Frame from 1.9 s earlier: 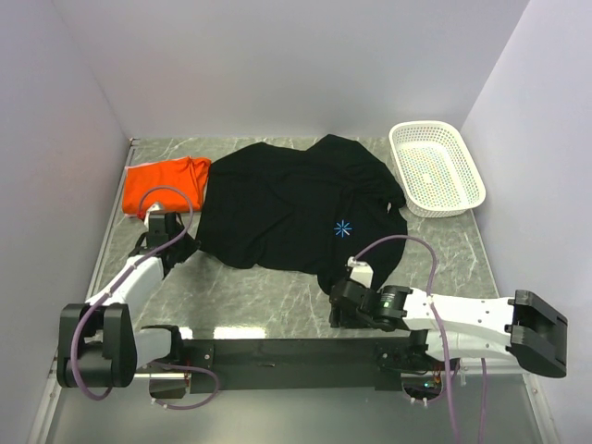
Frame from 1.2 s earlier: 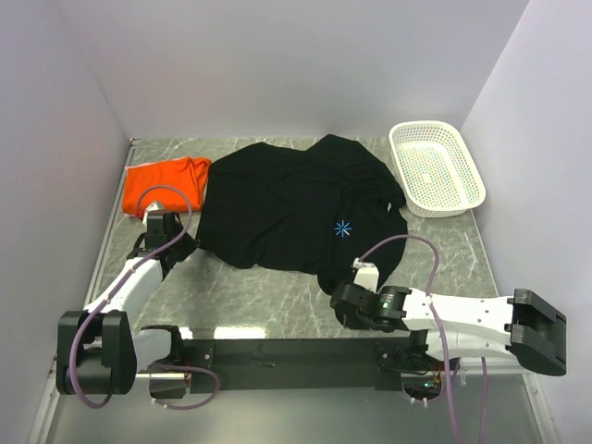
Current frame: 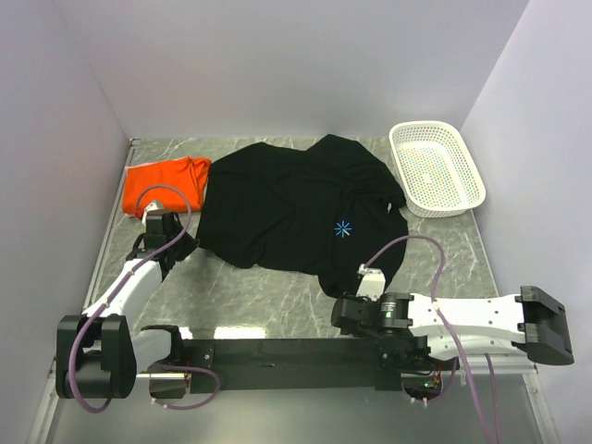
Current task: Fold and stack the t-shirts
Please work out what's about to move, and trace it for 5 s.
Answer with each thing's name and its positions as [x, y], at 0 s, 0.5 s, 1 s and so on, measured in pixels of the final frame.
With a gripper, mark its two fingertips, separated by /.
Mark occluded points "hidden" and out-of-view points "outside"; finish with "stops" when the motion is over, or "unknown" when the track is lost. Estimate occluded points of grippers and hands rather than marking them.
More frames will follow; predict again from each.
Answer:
black t-shirt: [306, 211] [306, 211] [306, 211] [306, 215] [305, 221] [303, 225] [302, 223] [302, 222] [303, 219] [304, 214] [305, 210]
robot's left gripper: [197, 242]/[197, 242] [197, 242]/[197, 242] [196, 241]/[196, 241] [192, 232]/[192, 232] [182, 235]/[182, 235] [179, 237]/[179, 237] [187, 227]/[187, 227] [191, 223]/[191, 223] [195, 223]/[195, 223] [192, 203]/[192, 203] [189, 193]/[189, 193]
robot's right gripper: [344, 326]/[363, 327] [345, 327]/[353, 327] [350, 322]/[350, 322] [370, 313]/[370, 313] [368, 314]/[368, 314] [369, 304]/[369, 304] [359, 263]/[359, 263] [366, 251]/[366, 251] [373, 245]/[373, 245] [377, 225]/[377, 225] [390, 217]/[390, 217]

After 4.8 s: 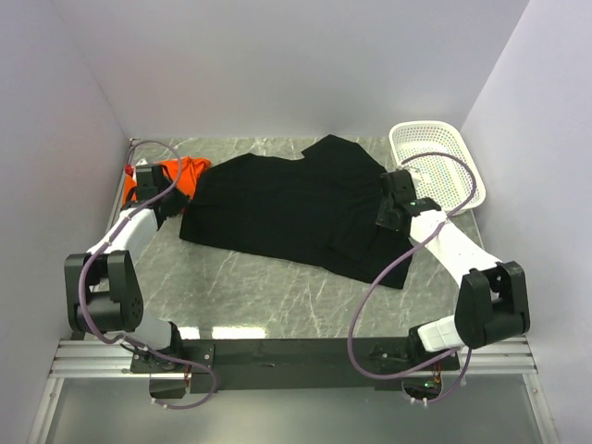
robot's left gripper: [189, 199]/[189, 199] [194, 190]/[194, 190] [196, 181]/[196, 181] [201, 180]/[217, 169] [266, 205]/[284, 201] [281, 226]/[299, 223] [279, 230]/[297, 227] [278, 231]/[296, 228] [275, 233]/[295, 230] [268, 236]/[288, 233] [266, 236]/[287, 233]
robot's right gripper: [387, 221]/[387, 221] [389, 212]/[389, 212] [392, 203]/[392, 203] [379, 200]/[401, 205] [354, 230]/[369, 232] [351, 240]/[365, 241] [359, 240]/[359, 240] [350, 197]/[355, 197] [356, 219]/[382, 222] [375, 250]/[403, 258] [382, 264]/[404, 273]

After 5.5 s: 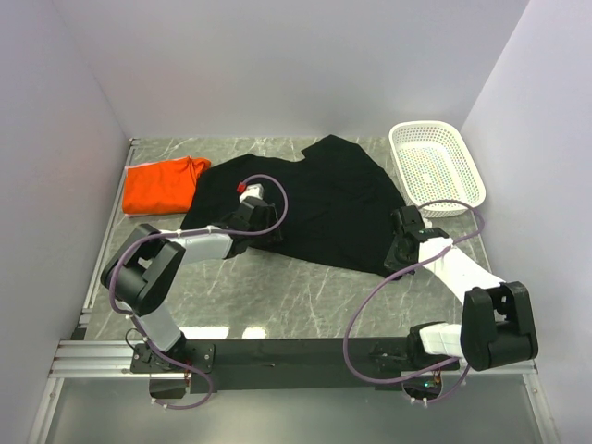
black t-shirt: [304, 206] [304, 206] [303, 206] [303, 207] [303, 207] [303, 207] [303, 207] [303, 208] [304, 211] [305, 224] [307, 236]
robot's left gripper: [262, 235]/[282, 231] [258, 232]/[278, 228] [256, 231]/[275, 226] [255, 230]/[274, 225] [250, 230]/[269, 224] [249, 230]/[268, 224] [259, 233]/[283, 230] [239, 232]/[264, 225] [238, 240]/[262, 232] [237, 265]/[261, 254] [230, 285]/[253, 272]
robot's right gripper: [392, 271]/[392, 271] [401, 262]/[401, 262] [397, 267]/[400, 268] [398, 270]/[399, 271] [399, 271]/[399, 271] [403, 262]/[403, 262] [399, 257]/[417, 261] [335, 242]/[351, 243] [322, 246]/[338, 248] [329, 261]/[345, 264] [340, 284]/[357, 287]

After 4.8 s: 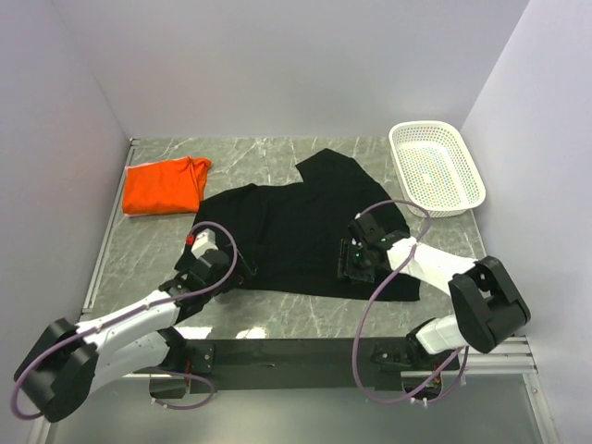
black t-shirt: [306, 235] [307, 237] [307, 237] [309, 237] [317, 245] [320, 252] stops
robot's left gripper: [232, 279]/[255, 266] [226, 268]/[251, 255] [223, 258]/[248, 245] [228, 258]/[251, 244] [236, 277]/[257, 262] [228, 285]/[253, 270] [190, 234]/[217, 218] [204, 217]/[227, 208] [221, 218]/[224, 217] [234, 216]/[234, 216] [254, 245]/[276, 244]
robot's right gripper: [336, 280]/[353, 282] [347, 260]/[368, 264] [366, 244]/[385, 252] [375, 246]/[391, 256] [386, 253]/[401, 265] [386, 251]/[402, 262] [360, 251]/[378, 257] [346, 259]/[364, 263] [346, 259]/[364, 263] [344, 262]/[362, 265] [341, 266]/[359, 269]

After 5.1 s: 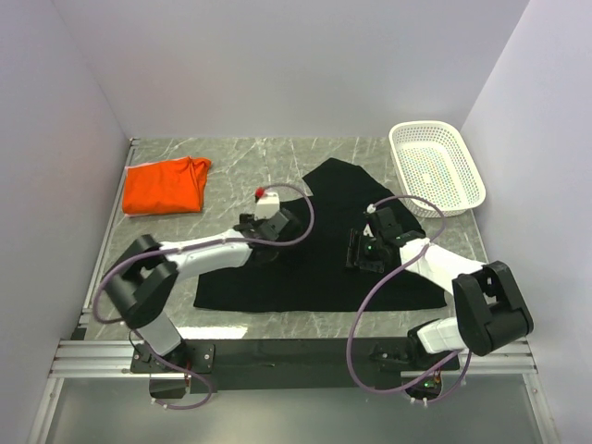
robot's left gripper: [252, 238]/[278, 236] [238, 231]/[262, 225] [244, 253]/[266, 247] [245, 253]/[267, 248] [250, 256]/[272, 252] [254, 252]/[275, 252] [254, 266]/[275, 270] [259, 273]/[271, 276] [261, 276]/[262, 276] [238, 253]/[239, 252] [232, 242]/[232, 242]
robot's right gripper: [341, 266]/[359, 269] [340, 264]/[357, 267] [339, 264]/[357, 267] [338, 265]/[356, 267] [334, 263]/[352, 265] [331, 261]/[349, 263] [334, 264]/[352, 266] [336, 264]/[354, 265] [336, 264]/[354, 266] [332, 221]/[352, 222] [334, 167]/[353, 170]

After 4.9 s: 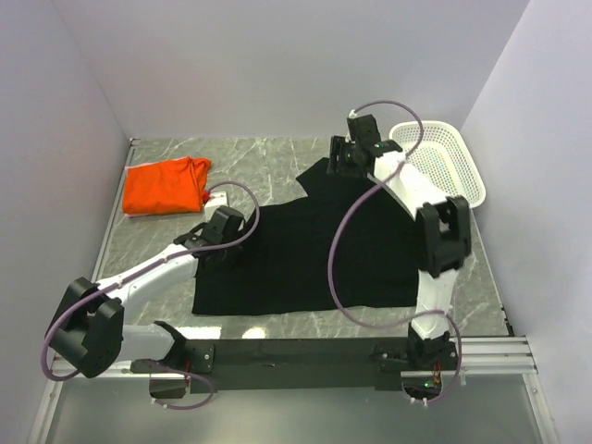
robot's right gripper: [329, 172]/[349, 173] [348, 165]/[365, 170] [350, 162]/[366, 167] [346, 169]/[361, 173] [348, 172]/[361, 174] [356, 171]/[371, 173] [350, 176]/[367, 175] [357, 177]/[360, 177] [359, 182]/[359, 182] [354, 199]/[354, 199] [350, 224]/[364, 222]

